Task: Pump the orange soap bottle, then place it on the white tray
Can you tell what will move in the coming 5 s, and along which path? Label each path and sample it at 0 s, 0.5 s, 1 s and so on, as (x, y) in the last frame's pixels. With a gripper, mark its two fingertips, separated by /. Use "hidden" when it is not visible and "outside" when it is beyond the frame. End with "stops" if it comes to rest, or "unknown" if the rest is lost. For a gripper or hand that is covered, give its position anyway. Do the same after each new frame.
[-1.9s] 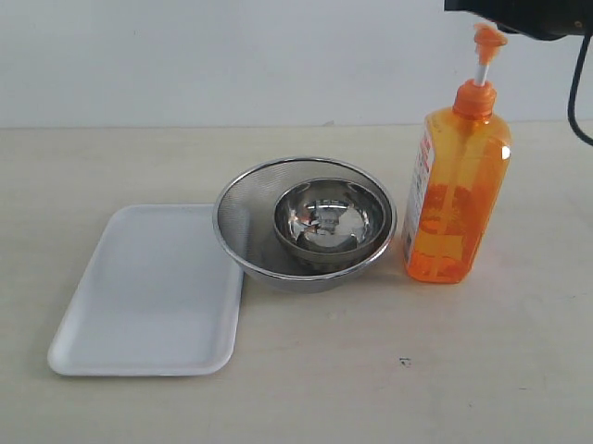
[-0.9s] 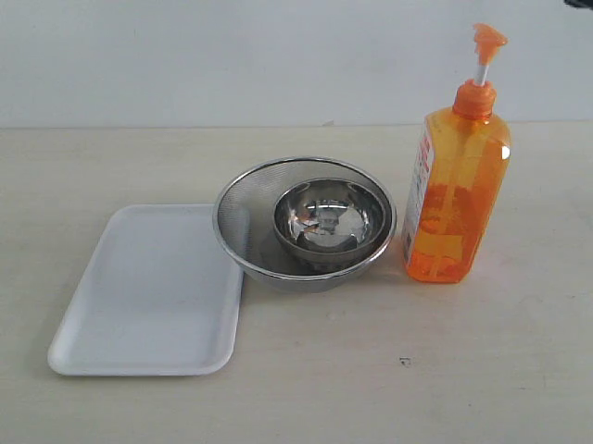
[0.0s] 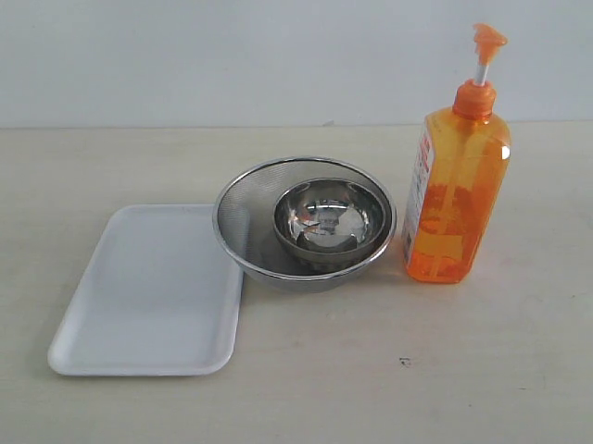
robot's right gripper: outside outside (577, 16)/(577, 17) outside (522, 15)/(522, 15) (494, 19)/(494, 19) (482, 16)/(482, 16) (487, 36)/(487, 36) (471, 28)/(471, 28) (457, 23)/(457, 23) (437, 27)/(437, 27)

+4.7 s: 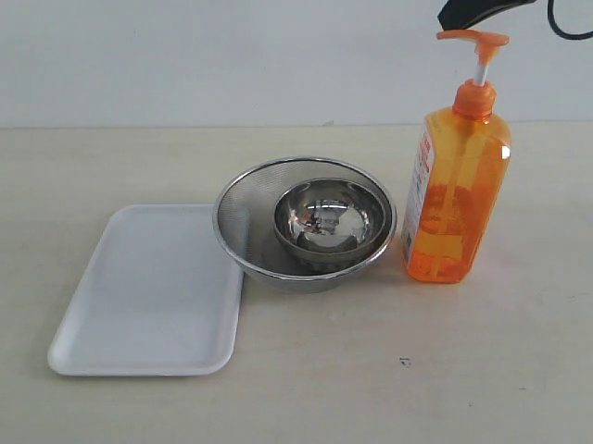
robot's right gripper: (444, 23)/(444, 23) (440, 3)/(440, 3) outside outside (591, 173)/(591, 173) outside outside outside (542, 166)/(542, 166) (450, 207)/(549, 198) (425, 192)/(537, 185)

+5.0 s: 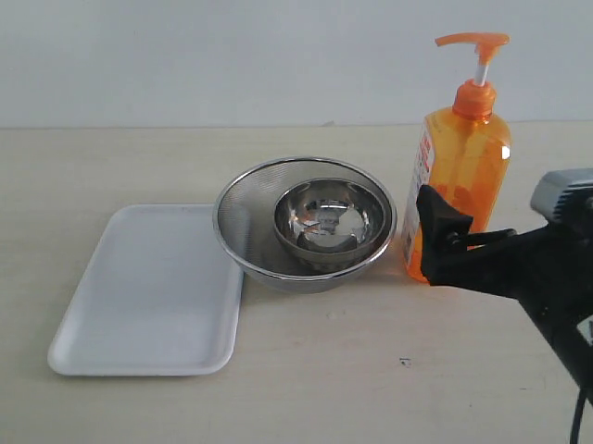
robot's right gripper: (425, 192)/(537, 185) (400, 219)/(505, 209) (415, 197)/(519, 194) (400, 202)/(496, 199) (412, 184)/(506, 184) (404, 174)/(493, 174) (405, 166)/(494, 163) (408, 166)/(479, 160) (416, 163)/(474, 158) (414, 166)/(472, 148) (409, 174)/(464, 147)

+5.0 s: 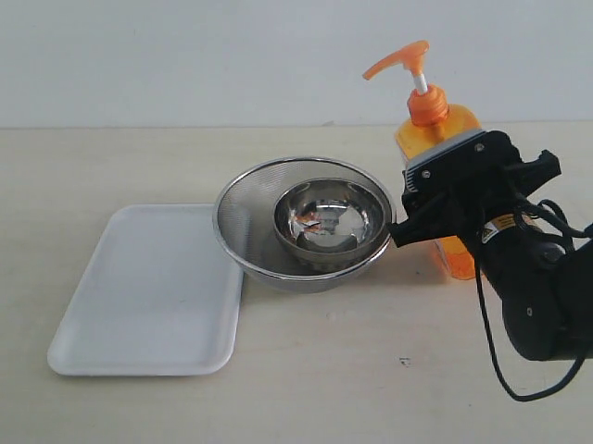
robot's left gripper: outside outside outside outside outside (99, 76)/(100, 75) (288, 90)/(290, 92) (371, 99)/(374, 101) (372, 81)/(375, 83) (356, 17)/(359, 19) (357, 16)/(360, 18)

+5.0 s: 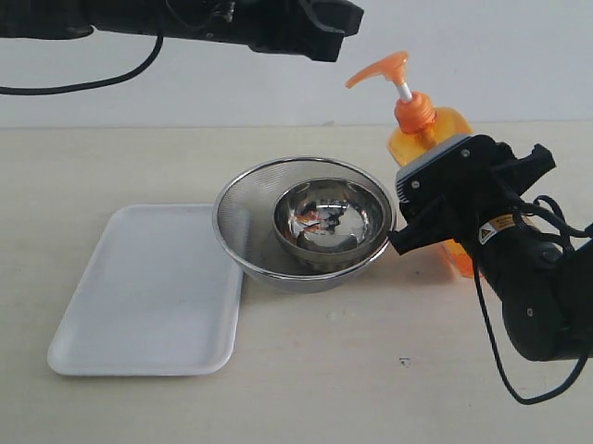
orange pump soap bottle: (452, 179) (452, 179) (451, 179) (453, 178) (456, 178) (462, 177) (467, 177) (465, 178) (454, 179) (456, 178) (464, 178)
robot's left gripper: (357, 16)/(360, 18) (373, 31)/(376, 33) (385, 45)/(388, 46) (397, 53)/(400, 54) (400, 61)/(403, 63) (403, 66)/(406, 68) (410, 82)/(413, 84) (406, 70)/(409, 72) (389, 0)/(392, 2) (394, 60)/(397, 62) (403, 73)/(406, 74)
robot's right gripper: (406, 179)/(459, 146) (407, 179)/(459, 146) (405, 180)/(457, 146) (405, 180)/(457, 147) (409, 180)/(461, 147) (411, 180)/(463, 147) (419, 181)/(471, 148) (418, 181)/(471, 148) (407, 181)/(458, 148) (407, 181)/(459, 147) (414, 180)/(467, 147)

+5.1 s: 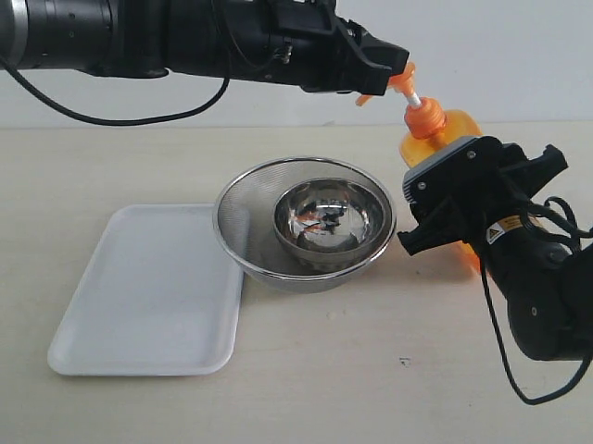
robot's left gripper: (404, 74)/(407, 76) (402, 83)/(405, 85) (400, 75)/(403, 77) outside outside outside outside outside outside stops
robot's right gripper: (416, 180)/(468, 147) (416, 180)/(469, 147) (416, 181)/(468, 148) (412, 177)/(466, 147) (415, 171)/(473, 148) (420, 167)/(480, 150) (429, 164)/(490, 154) (436, 162)/(498, 158) stops

